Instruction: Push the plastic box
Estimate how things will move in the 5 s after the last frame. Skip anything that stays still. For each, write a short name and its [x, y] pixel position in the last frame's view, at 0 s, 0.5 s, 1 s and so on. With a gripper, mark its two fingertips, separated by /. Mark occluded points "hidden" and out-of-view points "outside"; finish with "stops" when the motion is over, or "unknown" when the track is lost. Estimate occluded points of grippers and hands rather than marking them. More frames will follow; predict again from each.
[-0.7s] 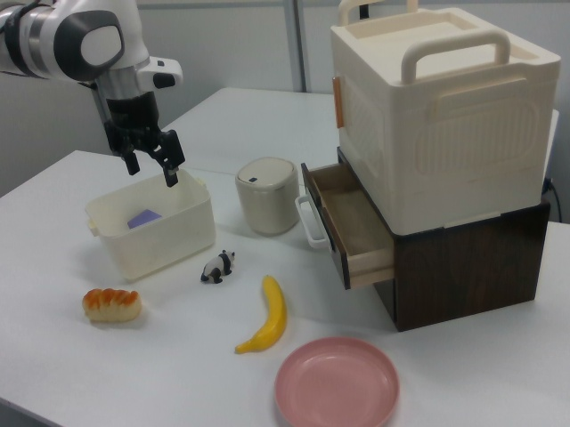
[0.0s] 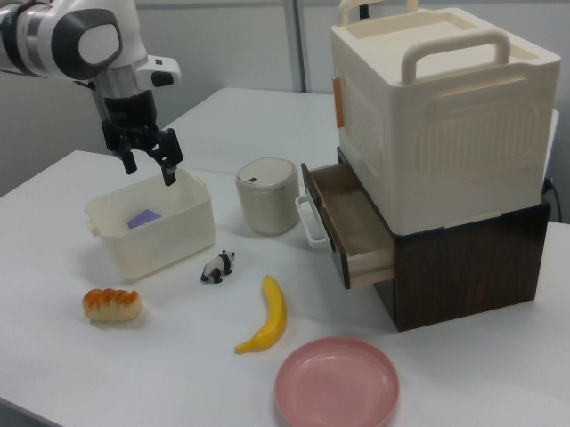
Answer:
cream plastic box: [152, 225] [152, 225] [152, 225] [152, 225] [152, 225] [152, 225] [152, 225] [152, 225] [151, 219] [149, 213] [143, 202]
black robot gripper: [132, 173]/[170, 184] [129, 186]/[172, 192] [127, 199]/[174, 199] [126, 212]/[177, 208] [135, 229]/[183, 220] [143, 245]/[189, 232] [148, 253]/[193, 237] [149, 249]/[192, 233] [145, 239]/[187, 222] [141, 229]/[182, 212] [139, 228]/[176, 210]

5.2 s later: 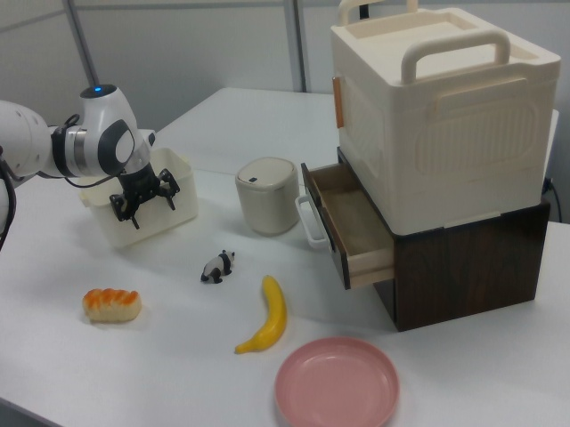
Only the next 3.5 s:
black robot gripper: [138, 229]/[174, 210] [143, 218]/[185, 202] [148, 208]/[196, 195] [153, 197]/[206, 188] [147, 188]/[192, 188] [146, 182]/[187, 187] [147, 176]/[188, 184] [148, 173]/[188, 182]

